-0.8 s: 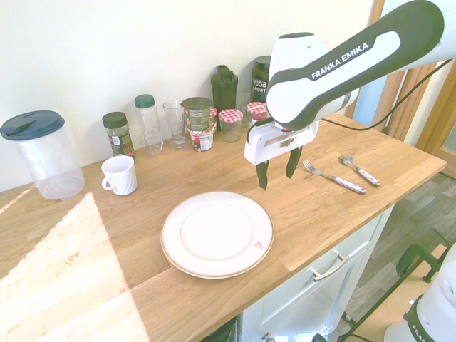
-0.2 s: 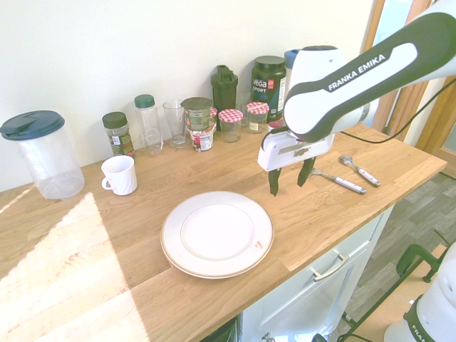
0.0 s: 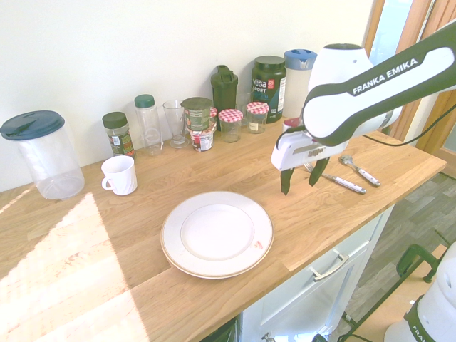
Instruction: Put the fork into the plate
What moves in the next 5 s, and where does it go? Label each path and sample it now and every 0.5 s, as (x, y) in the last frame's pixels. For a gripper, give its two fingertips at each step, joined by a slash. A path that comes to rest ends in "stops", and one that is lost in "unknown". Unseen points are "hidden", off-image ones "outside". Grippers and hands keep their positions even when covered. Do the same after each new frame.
fork with white handle: (335, 178) (335, 178) (335, 178) (335, 178) (335, 178) (335, 177) (330, 172) (321, 164) (300, 161) (266, 170) (239, 190)
robot gripper: (285, 195)/(311, 186) (317, 186)/(341, 177) (340, 181)/(362, 172) (340, 186)/(360, 177) (341, 189)/(354, 181) (341, 189)/(350, 184) (338, 183)/(344, 180) (329, 176)/(336, 172) (309, 173)/(316, 168) (275, 182)/(282, 177) (248, 202)/(254, 195)

